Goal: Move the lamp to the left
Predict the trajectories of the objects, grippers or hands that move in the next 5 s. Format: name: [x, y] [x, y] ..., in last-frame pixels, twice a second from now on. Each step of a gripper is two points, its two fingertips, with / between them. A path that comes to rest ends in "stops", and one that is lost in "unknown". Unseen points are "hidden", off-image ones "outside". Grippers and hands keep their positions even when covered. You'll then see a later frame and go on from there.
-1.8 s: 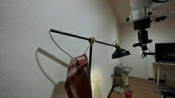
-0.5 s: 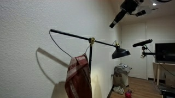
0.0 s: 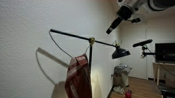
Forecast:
gripper: [107, 32]/[107, 33] [107, 32]/[106, 32] [106, 33]/[102, 34] [103, 36]/[98, 36] [102, 43]/[98, 43] [102, 42]/[97, 42] [102, 39]/[96, 38] [98, 35]/[91, 33] [98, 41]/[91, 40] [96, 43]/[89, 42] [94, 40]/[87, 39]

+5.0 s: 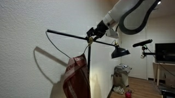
gripper: [94, 40]/[87, 39] [96, 40]/[89, 39] [98, 40]/[92, 40] [99, 36]/[91, 34] [101, 37]/[93, 36] [102, 40]/[94, 40] [99, 43]/[91, 43] [95, 45]/[87, 46] [95, 48]/[87, 49] [91, 45]/[84, 46] [91, 46]/[85, 47]

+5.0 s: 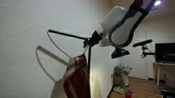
black floor lamp: [90, 50] [90, 50] [91, 50] [95, 50] [100, 50] [103, 51] [105, 51] [102, 50] [98, 49] [95, 48] [93, 47]
red patterned towel: [77, 78] [77, 78] [77, 78] [83, 78] [89, 78] [91, 77] [92, 77] [91, 77] [89, 78] [88, 78] [88, 78]
gripper: [91, 46]/[85, 47] [89, 47]/[87, 47] [90, 47]/[88, 47] [95, 46]/[92, 47] [100, 46]/[98, 46] [105, 47]/[103, 47] [106, 47]/[103, 47] [103, 47]/[100, 47] [98, 46]/[96, 46] [95, 46]/[93, 46] [93, 45]/[91, 45]

